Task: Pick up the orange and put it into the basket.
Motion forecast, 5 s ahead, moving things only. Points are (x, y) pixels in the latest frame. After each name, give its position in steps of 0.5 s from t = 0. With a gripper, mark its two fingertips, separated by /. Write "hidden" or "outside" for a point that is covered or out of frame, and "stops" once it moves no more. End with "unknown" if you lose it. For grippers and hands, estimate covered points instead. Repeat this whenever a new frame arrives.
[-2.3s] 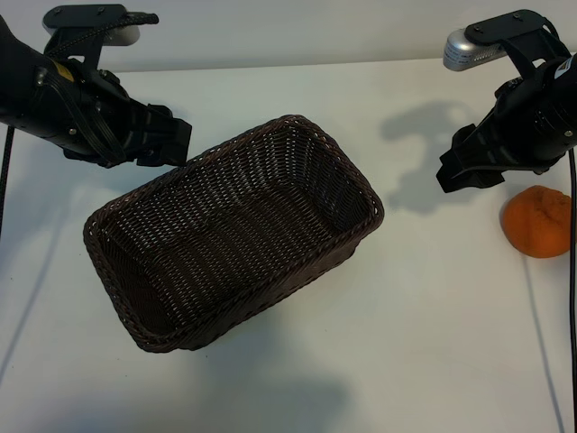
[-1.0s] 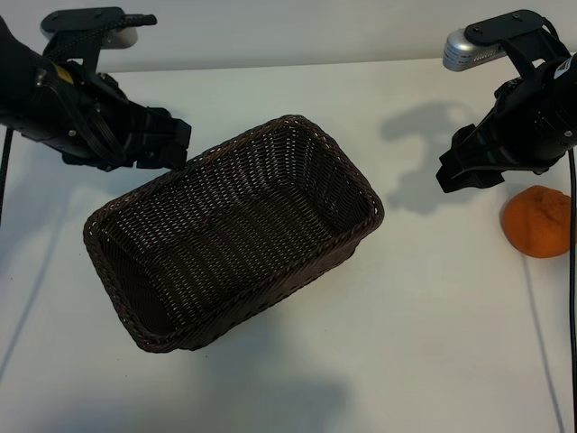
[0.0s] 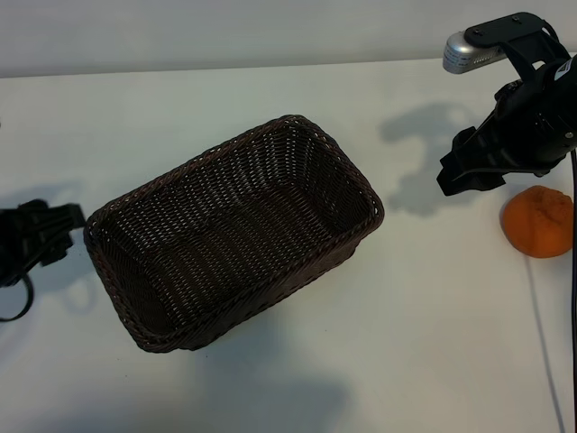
dark brown wicker basket: (234, 234) (234, 234) (234, 234) (234, 234) (233, 234) (231, 233) (229, 232) (246, 200) (266, 182) (287, 182) (307, 183)
robot's left gripper: (9, 259)/(62, 239) (71, 261)/(118, 239) (106, 275)/(149, 254) (118, 290)/(159, 271) (130, 284)/(153, 272) (124, 263)/(147, 251) (95, 220)/(117, 204) (118, 182)/(141, 171) (167, 155)/(187, 143) (211, 159)/(229, 146) (215, 172)/(232, 160)

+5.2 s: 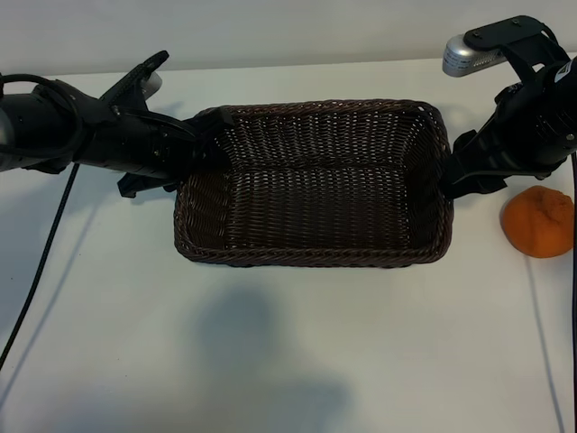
dark brown wicker basket: (314, 183) (320, 194) stops
robot's left gripper: (215, 172)/(233, 160) (209, 171)/(244, 147) (193, 148)/(234, 131) (148, 132)/(194, 124) outside/(11, 108) outside outside outside outside outside outside
robot's right gripper: (449, 189)/(486, 175) (449, 190)/(486, 176) (449, 191)/(486, 177) (449, 191)/(486, 177) (450, 194)/(487, 179) (450, 194)/(487, 179) (450, 194)/(487, 179) (449, 190)/(486, 176) (479, 156)/(522, 143) (555, 165)/outside (539, 203)/outside

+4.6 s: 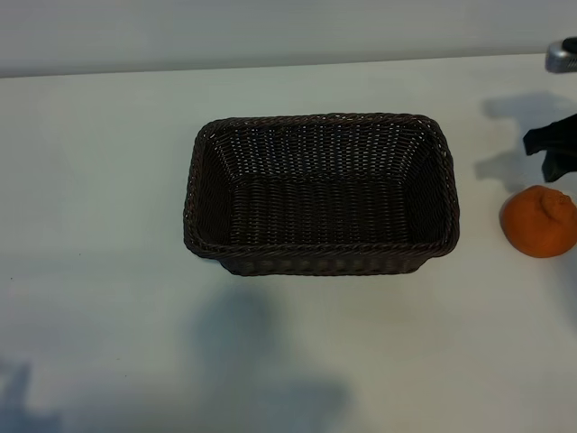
orange: (539, 221) (540, 221) (545, 221) (532, 187) (519, 153) (453, 170) (371, 202) (362, 215) stops
robot's right gripper: (553, 174)/outside (538, 206)/outside (555, 217)/(563, 217) outside (563, 131)/(572, 130) (408, 147)/(415, 145) (356, 186)/(363, 184) (338, 196)/(372, 182) (355, 113)/(394, 98) (526, 43)/(570, 38) outside

